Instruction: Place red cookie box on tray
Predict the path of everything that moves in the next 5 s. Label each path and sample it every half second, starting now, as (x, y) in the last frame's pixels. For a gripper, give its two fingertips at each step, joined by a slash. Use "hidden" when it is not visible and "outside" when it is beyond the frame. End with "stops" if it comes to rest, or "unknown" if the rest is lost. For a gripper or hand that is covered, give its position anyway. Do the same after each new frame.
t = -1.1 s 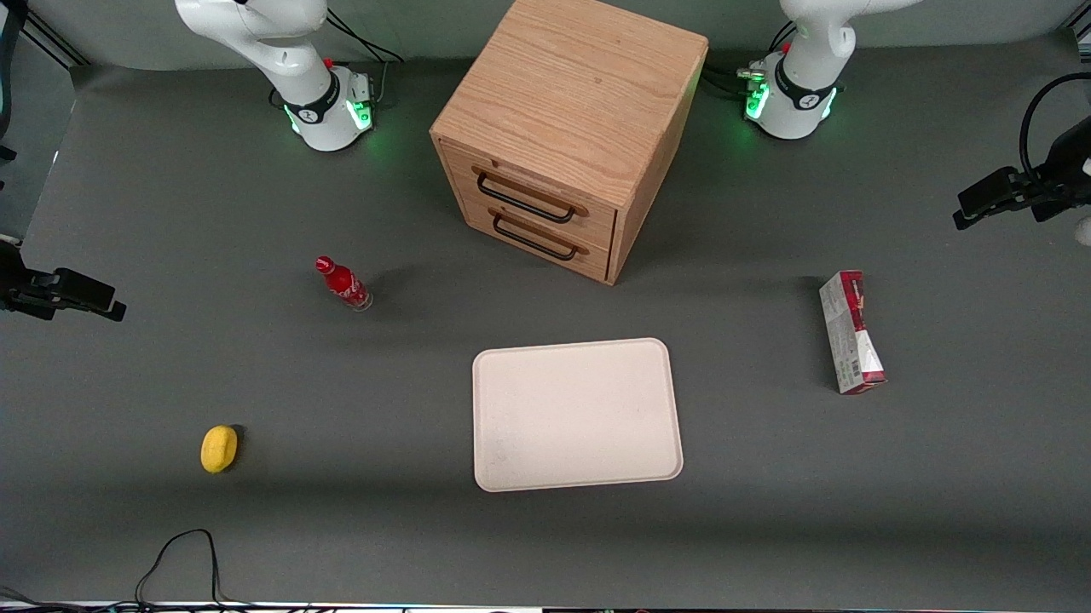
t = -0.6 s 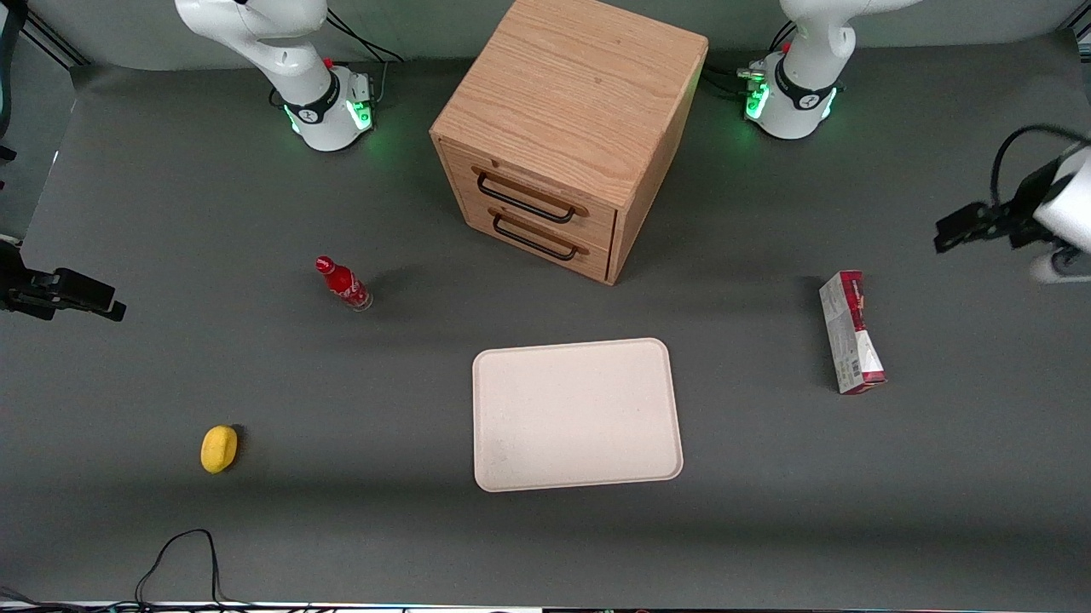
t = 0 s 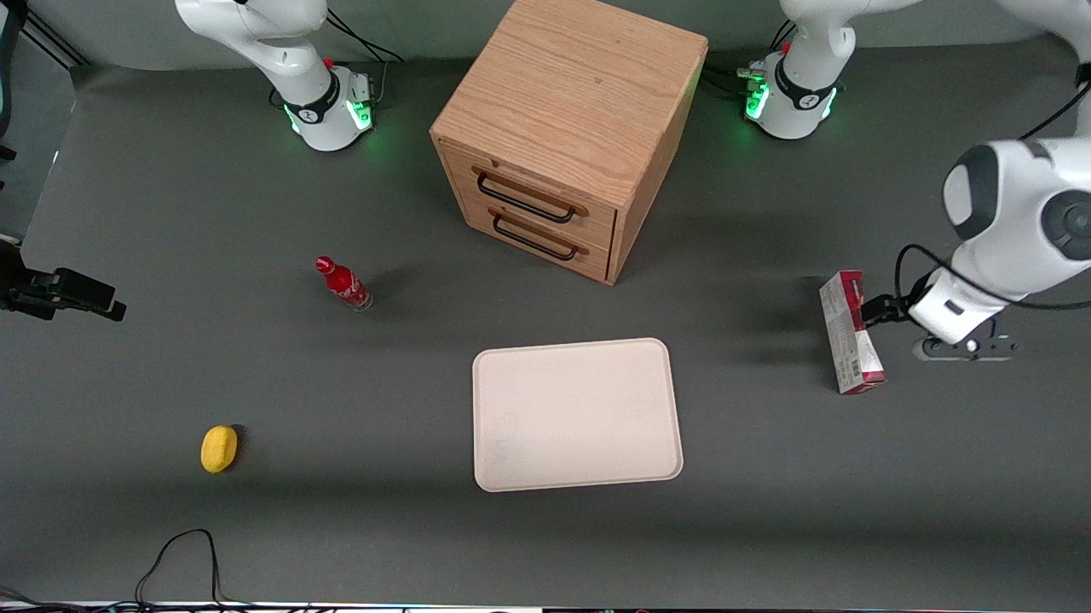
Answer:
red and white cookie box: (852, 332) (852, 331) (851, 331) (856, 334) (867, 341) (845, 343) (745, 365) (653, 386) (649, 402) stops
gripper: (869, 324)/(925, 323) (835, 349)/(885, 351) (833, 341)/(861, 342) (851, 331)/(856, 332) (863, 344)/(867, 344) (838, 348)/(842, 347) (700, 376)/(704, 375) (651, 389)/(654, 389) (646, 403)/(652, 403) (661, 422)/(705, 415) (838, 382)/(896, 371)

